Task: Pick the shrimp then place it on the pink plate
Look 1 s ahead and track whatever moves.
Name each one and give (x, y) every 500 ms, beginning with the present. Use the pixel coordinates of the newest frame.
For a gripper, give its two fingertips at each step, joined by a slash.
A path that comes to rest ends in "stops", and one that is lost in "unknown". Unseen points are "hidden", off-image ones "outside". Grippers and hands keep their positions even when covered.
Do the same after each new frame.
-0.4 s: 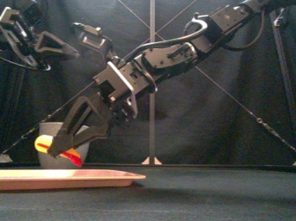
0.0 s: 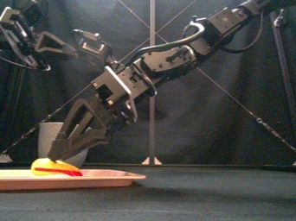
right gripper: (50, 158)/(55, 160) (63, 148)/(68, 151) (112, 87)/(116, 97)

